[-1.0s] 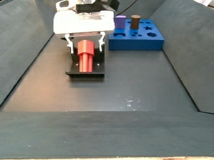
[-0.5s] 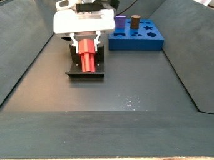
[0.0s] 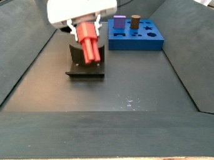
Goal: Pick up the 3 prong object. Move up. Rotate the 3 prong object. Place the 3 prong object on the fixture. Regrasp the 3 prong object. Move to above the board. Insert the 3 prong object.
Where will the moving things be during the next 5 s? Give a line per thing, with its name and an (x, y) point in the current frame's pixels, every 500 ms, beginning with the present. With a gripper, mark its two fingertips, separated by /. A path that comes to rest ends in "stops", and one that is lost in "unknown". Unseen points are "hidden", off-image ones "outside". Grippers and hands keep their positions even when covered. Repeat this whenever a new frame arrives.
red three-prong object: (88, 41) (89, 24) (90, 8) hidden hidden hidden hidden hidden hidden hidden (124, 0)
gripper: (83, 40)/(96, 37) (83, 22)/(97, 18) outside outside outside outside outside outside outside outside outside

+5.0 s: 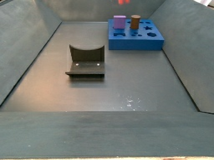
red three-prong object: (124, 0) (129, 2) (130, 7) (131, 12) (132, 17) (135, 19) (138, 21) (138, 21) (137, 22) (138, 23) (132, 24)
blue board with holes: (135, 35) (135, 35) (135, 35) (135, 35) (135, 35) (135, 35) (135, 35) (135, 35) (135, 35) (135, 35) (131, 36)
gripper: outside outside (128, 3)/(135, 4) (128, 10)/(134, 12) (131, 15)/(137, 17) (134, 17)/(139, 19) (136, 17)/(142, 19) (136, 16)/(141, 18) (136, 18)/(141, 20) (136, 19)/(142, 21) (131, 20)/(135, 22)

